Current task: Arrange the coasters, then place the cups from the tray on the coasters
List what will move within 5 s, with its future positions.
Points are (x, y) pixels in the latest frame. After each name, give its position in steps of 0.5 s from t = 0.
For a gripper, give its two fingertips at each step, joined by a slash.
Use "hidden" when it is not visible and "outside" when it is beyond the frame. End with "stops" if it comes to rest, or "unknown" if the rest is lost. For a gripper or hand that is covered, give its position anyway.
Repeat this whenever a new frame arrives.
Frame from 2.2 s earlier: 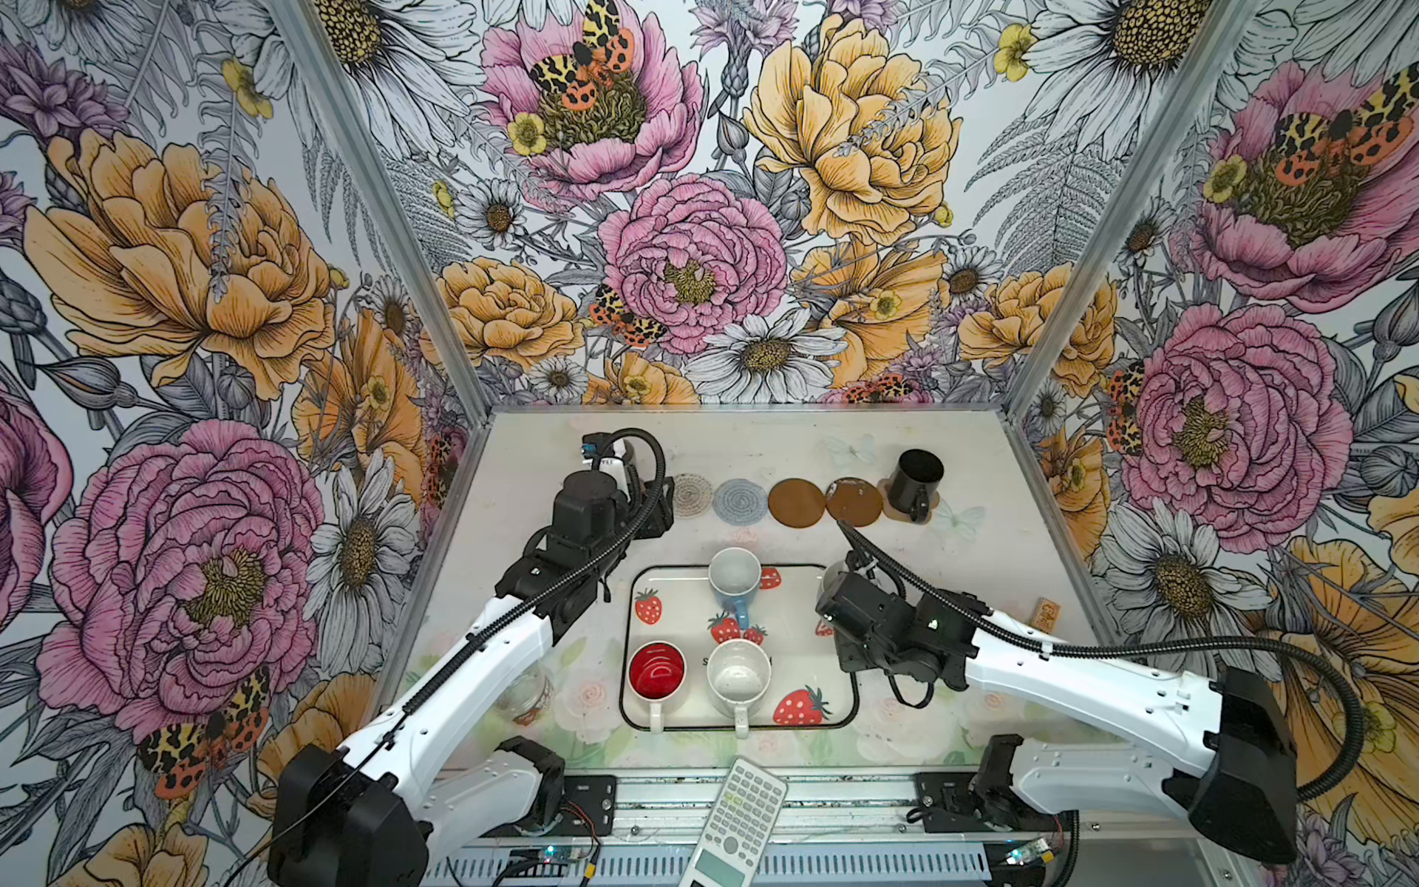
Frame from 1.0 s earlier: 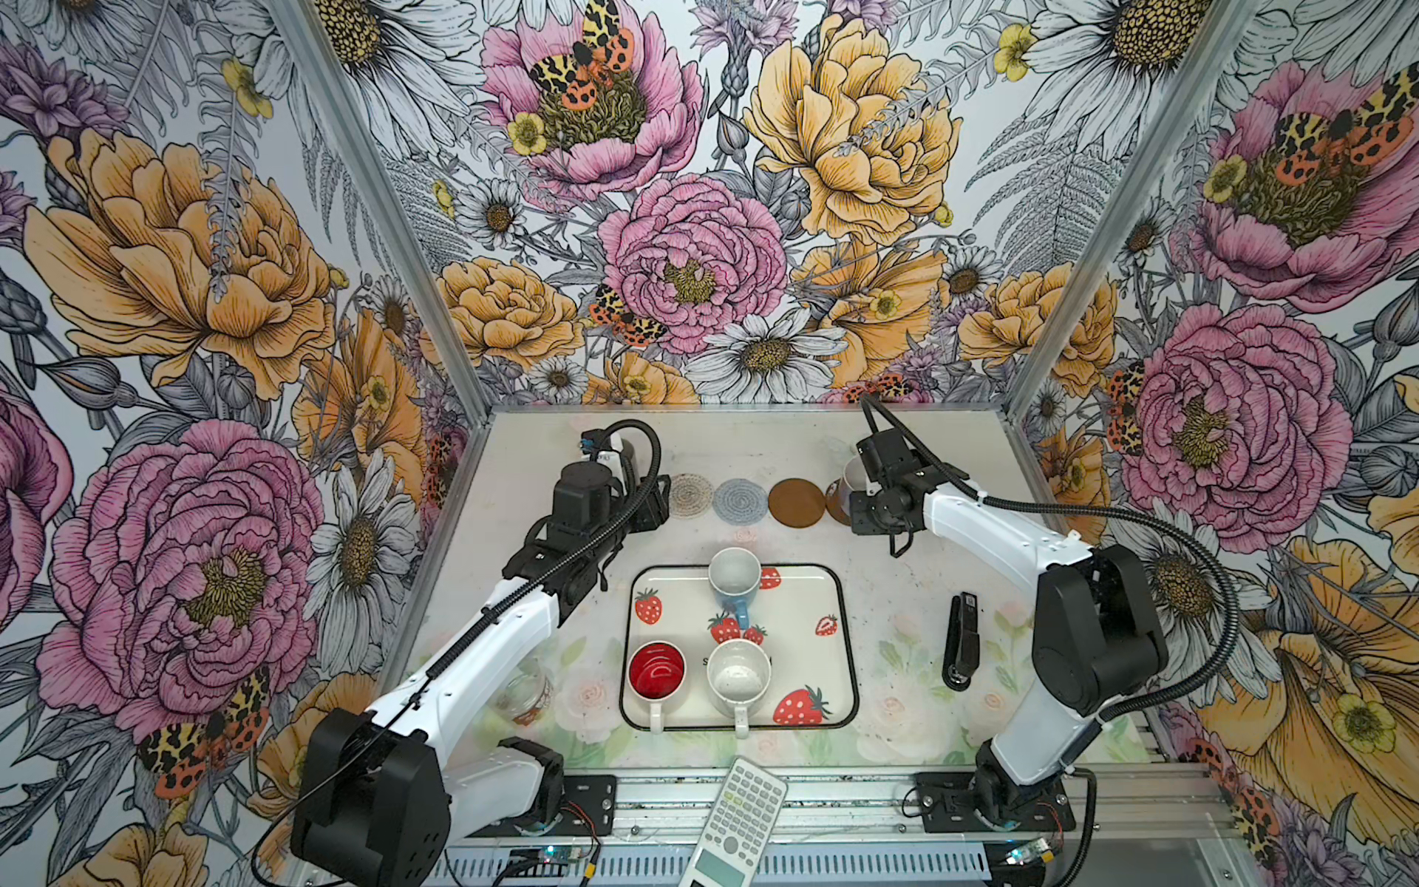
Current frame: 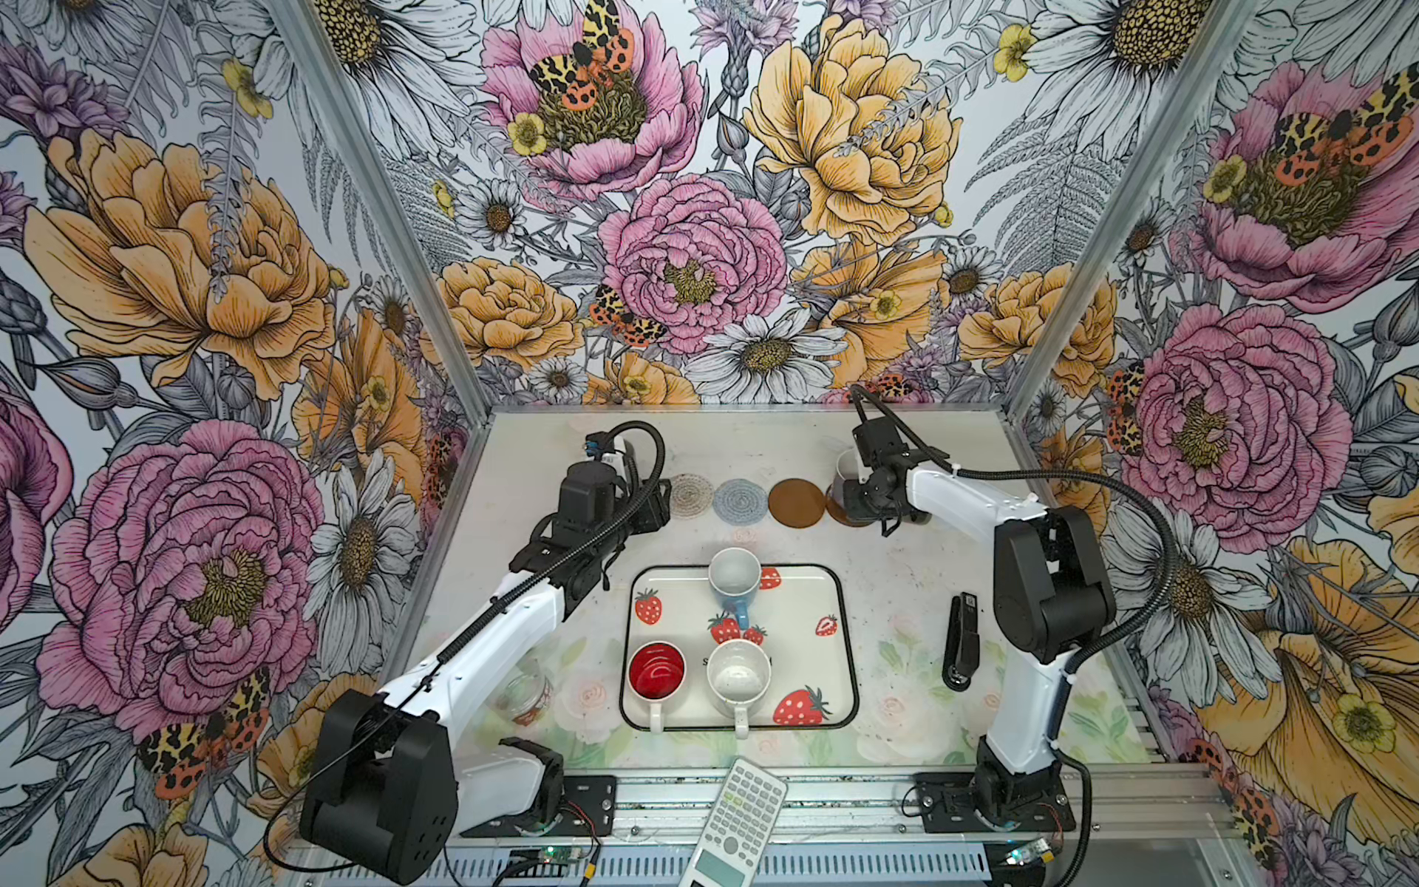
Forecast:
robot's left gripper: (636, 491)/(669, 485) (637, 492)/(669, 486) (637, 492)/(670, 486) (637, 493)/(670, 487) (637, 492)/(669, 486) (634, 492)/(667, 486) (661, 490)/(695, 487) (668, 524)/(704, 529) (656, 610)/(692, 618) (647, 670)/(684, 682) (639, 714)/(678, 726)
robot's right gripper: (860, 508)/(867, 508) (862, 511)/(869, 511) (861, 512)/(868, 511) (859, 512)/(868, 511) (851, 508)/(876, 508) (863, 493)/(894, 493) (839, 445)/(872, 448) (820, 468)/(856, 472) (837, 465)/(874, 471) stops

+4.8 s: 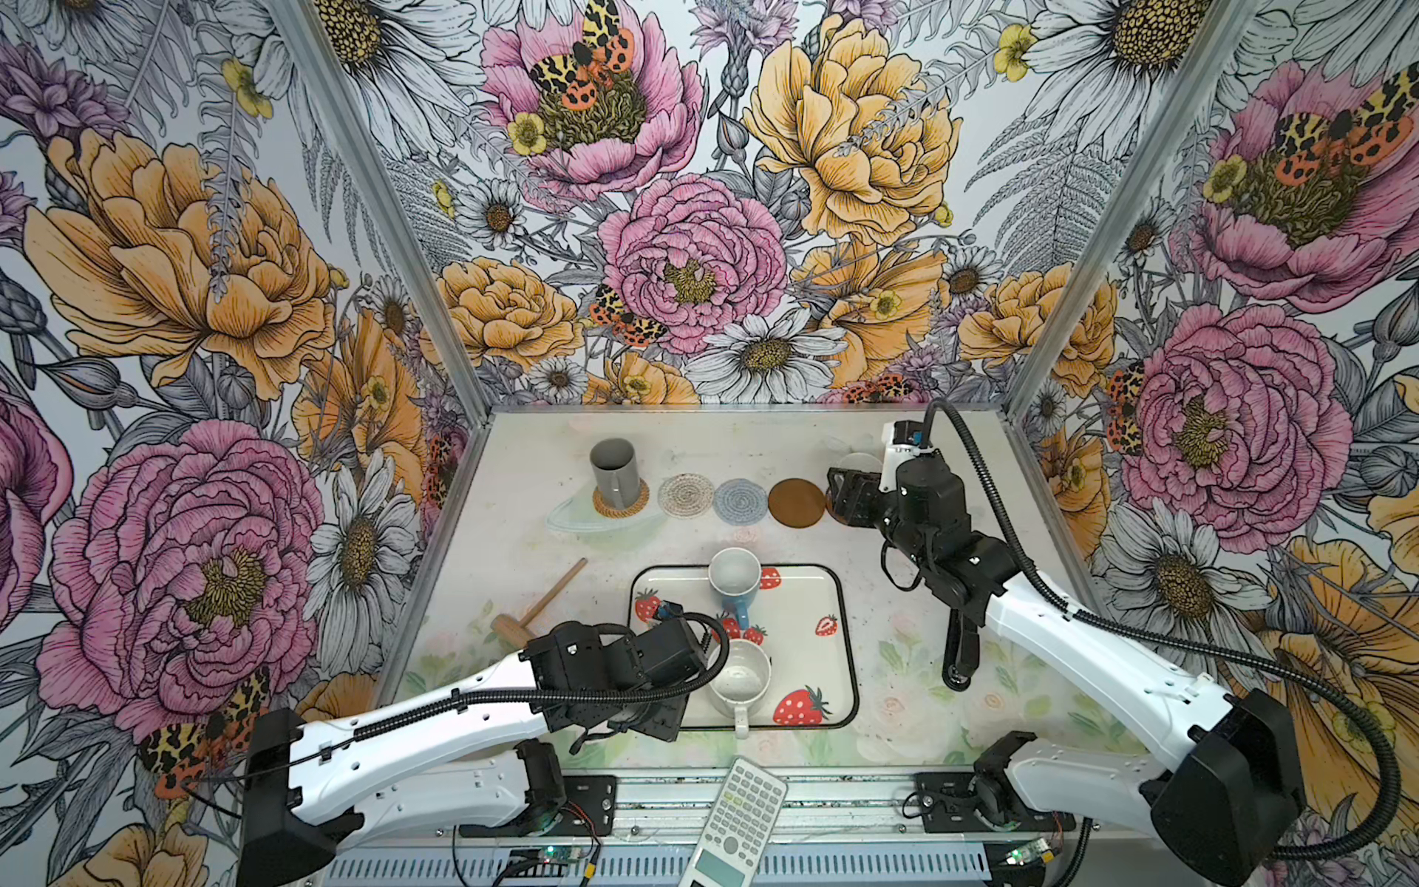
white mug with red interior: hidden hidden hidden (661, 672) (661, 666) (663, 652) (666, 634) hidden hidden hidden hidden
robot's left gripper: (644, 700)/(681, 713) (629, 722)/(670, 733) (633, 721)/(666, 727) (649, 715)/(674, 718) (649, 707)/(668, 708) (650, 698)/(669, 698) (654, 689)/(663, 689) (658, 643)/(667, 642) (655, 577)/(664, 577) (663, 528)/(672, 528) (674, 491)/(681, 491)

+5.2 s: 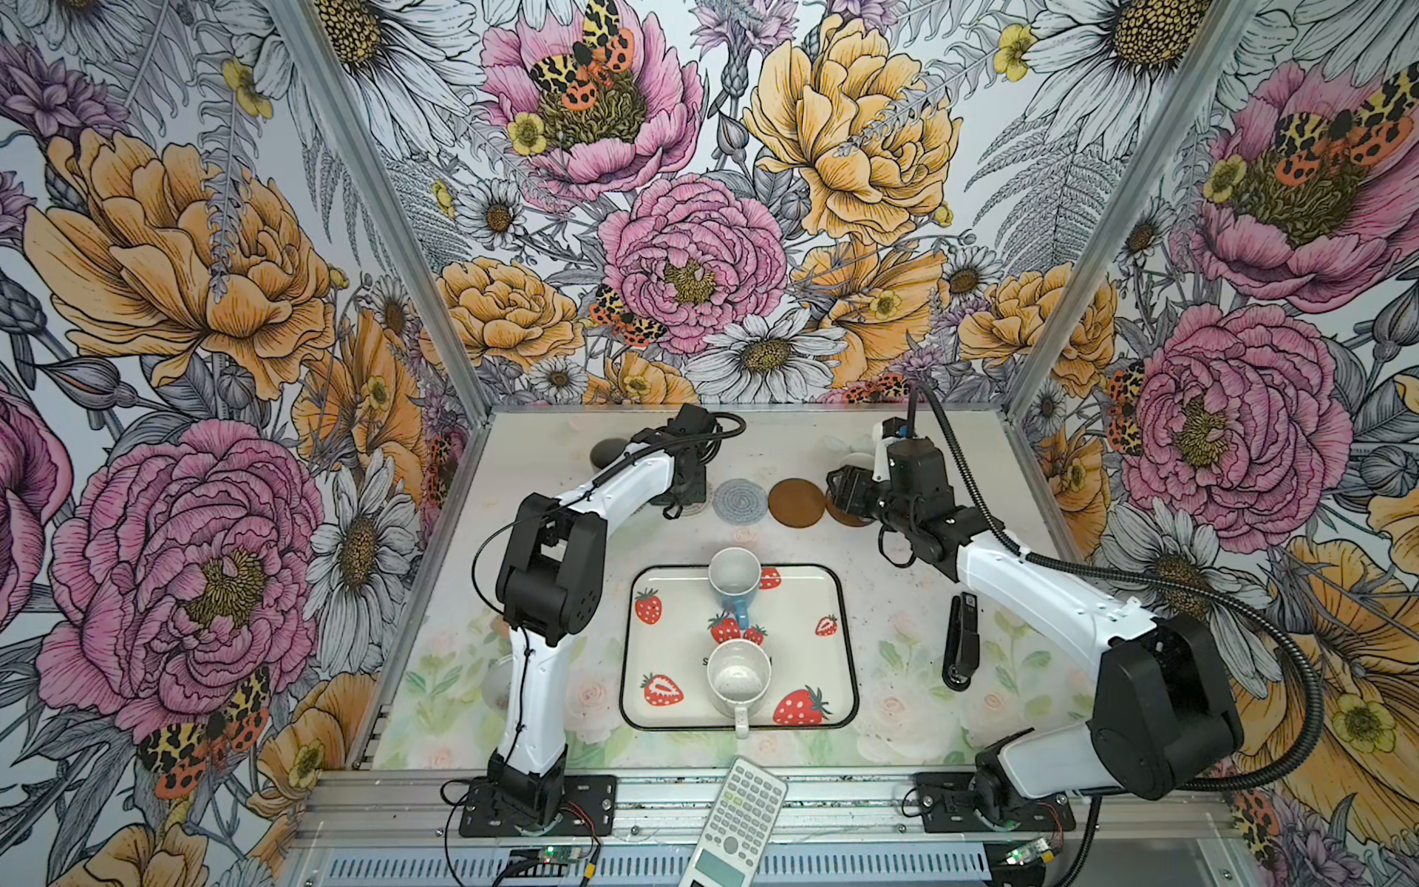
robot's left gripper: (673, 494)/(680, 494) (676, 497)/(683, 497) (679, 499)/(686, 499) (680, 500)/(687, 500) (680, 503)/(687, 504) (680, 506)/(687, 506) (679, 507)/(687, 507) (671, 499)/(698, 498) (662, 483)/(695, 479) (658, 463)/(693, 455) (649, 479)/(684, 471)
robot's right gripper: (830, 476)/(861, 482) (826, 477)/(855, 483) (823, 476)/(851, 482) (823, 476)/(850, 482) (821, 474)/(847, 480) (820, 475)/(846, 480) (820, 475)/(846, 481) (820, 475)/(846, 480) (821, 468)/(847, 474) (801, 474)/(826, 477) (775, 495)/(799, 496)

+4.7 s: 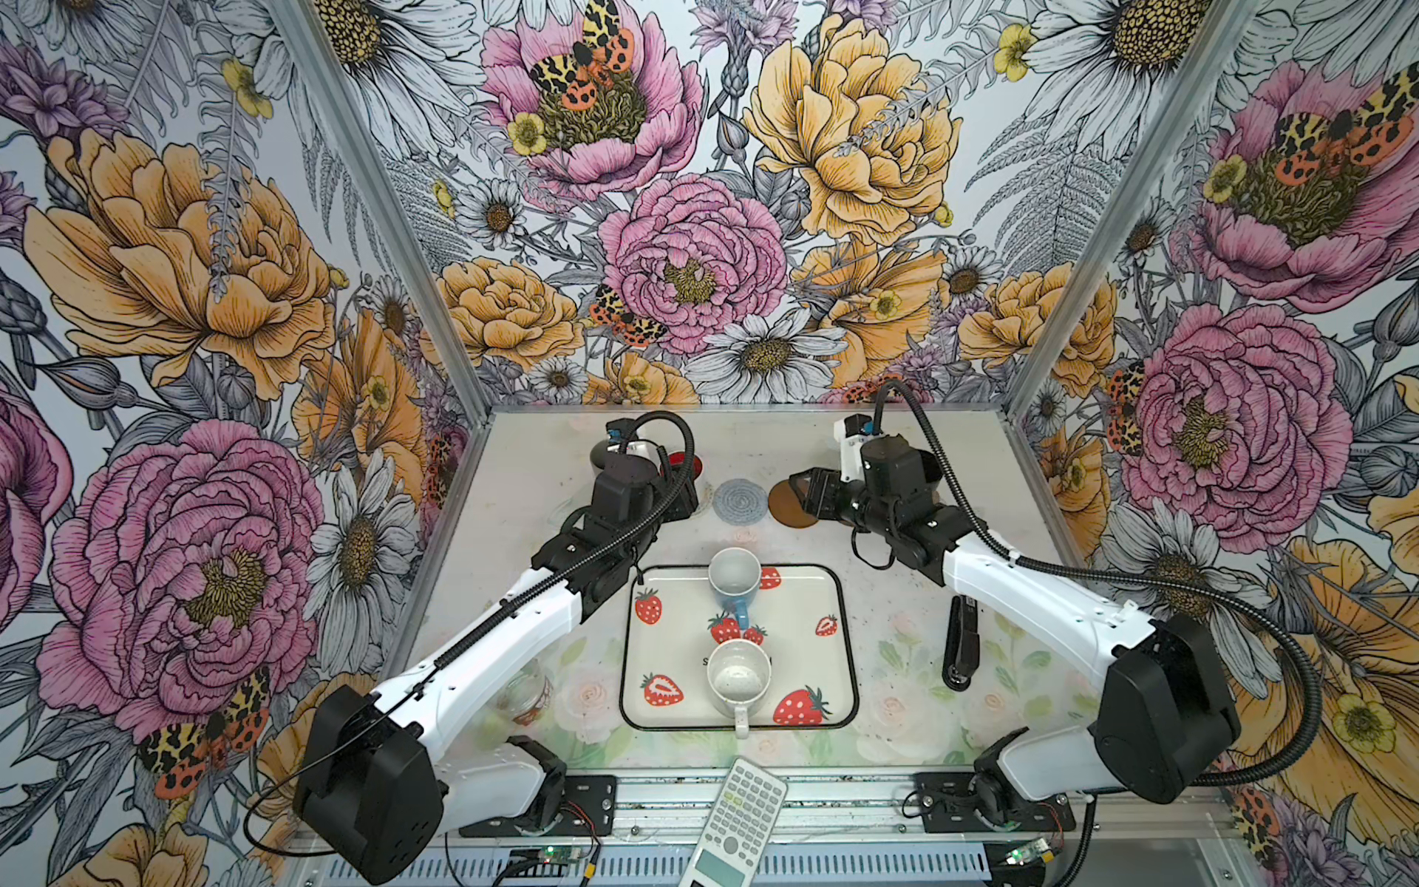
light blue mug: (734, 581) (734, 581) (734, 581) (734, 581) (734, 581) (734, 581) (737, 580) (746, 568) (774, 535) (799, 504) (808, 486)
robot's left gripper: (656, 473)/(691, 466) (642, 478)/(677, 470) (627, 480)/(662, 472) (625, 480)/(661, 471) (625, 480)/(661, 471) (622, 479)/(658, 470) (621, 479)/(657, 470) (618, 482)/(654, 473) (612, 485)/(648, 474) stops
robot's right gripper: (790, 480)/(814, 483) (763, 513)/(789, 513) (748, 566)/(774, 561) (739, 601)/(765, 593) (736, 619)/(762, 611) (733, 612)/(753, 606) (740, 608)/(747, 606) (756, 601)/(764, 598) (783, 567)/(791, 564) (808, 518)/(815, 516) (808, 510)/(816, 508)

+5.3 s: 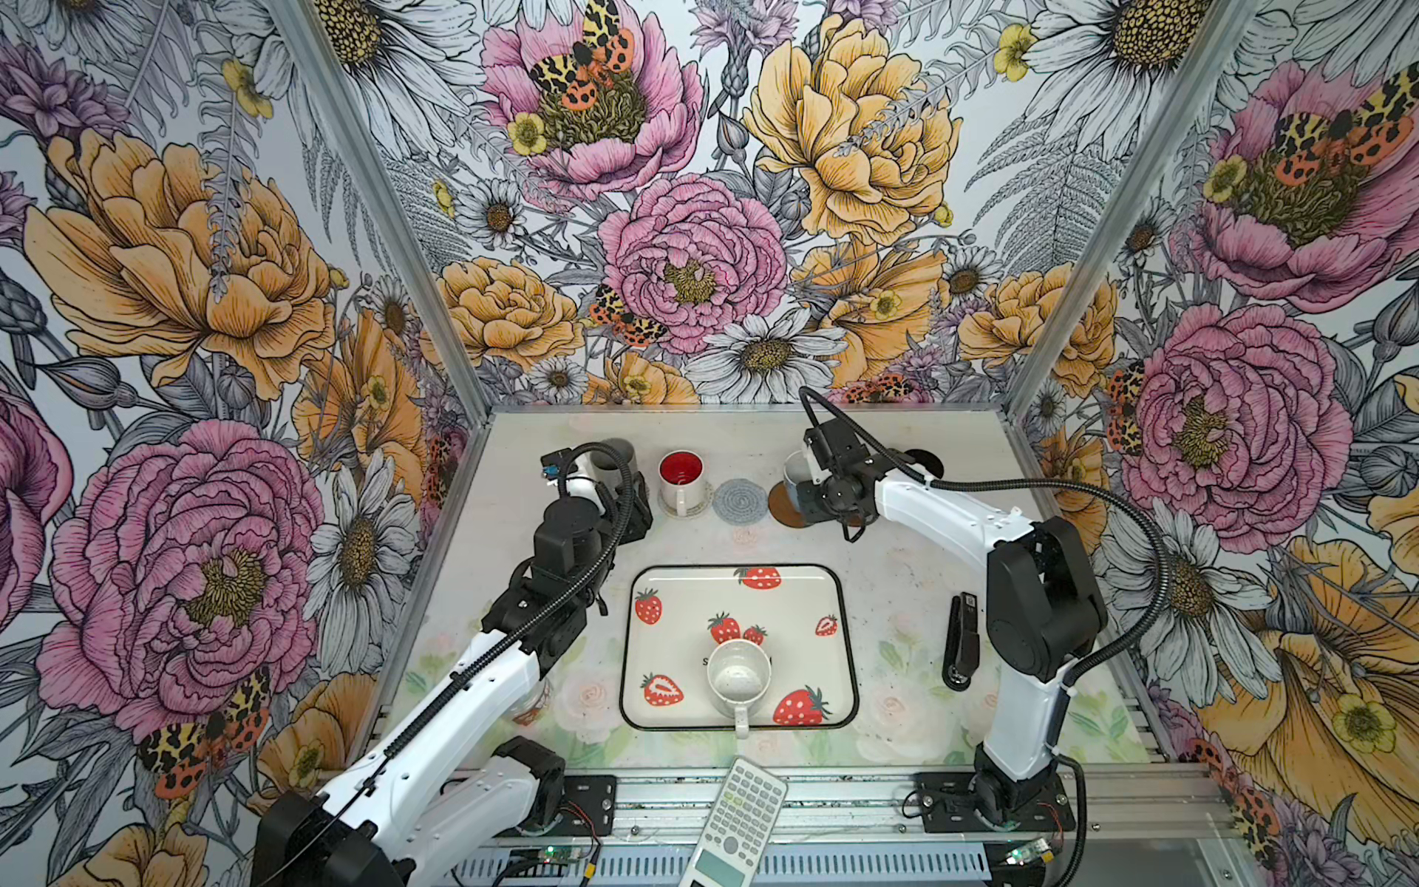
robot's left gripper: (605, 488)/(640, 477) (606, 489)/(641, 477) (606, 489)/(641, 478) (606, 489)/(641, 478) (606, 489)/(641, 478) (606, 489)/(641, 478) (607, 489)/(642, 478) (619, 489)/(653, 479) (677, 487)/(718, 488) (710, 576)/(756, 593) (696, 655)/(747, 682)
robot's right gripper: (810, 506)/(817, 504) (808, 508)/(815, 507) (804, 506)/(811, 505) (803, 503)/(810, 503) (802, 503)/(810, 502) (794, 502)/(816, 500) (802, 501)/(830, 499) (817, 449)/(849, 451) (835, 465)/(874, 473) (838, 468)/(885, 478) (843, 470)/(891, 481)

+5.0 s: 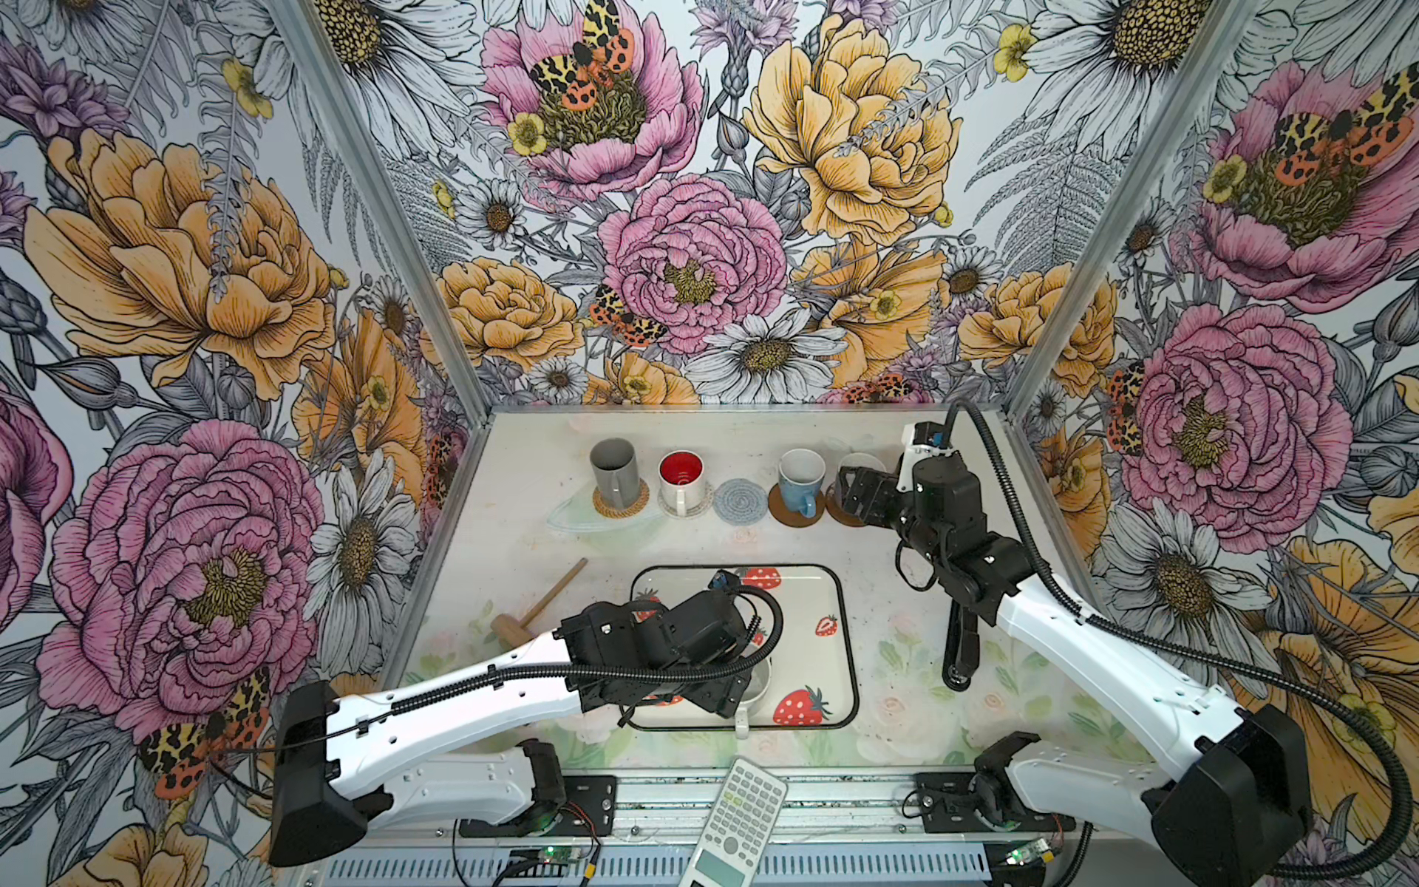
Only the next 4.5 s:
plain white mug: (738, 676) (738, 676) (738, 676) (738, 676) (740, 669) (735, 623) hidden hidden hidden hidden
robot's left gripper: (696, 655)/(747, 682) (690, 699)/(744, 725) (710, 711)/(752, 729) (726, 715)/(733, 718) (724, 709)/(733, 713) (721, 664)/(731, 667) (710, 579)/(720, 580) (727, 512)/(736, 513) stops

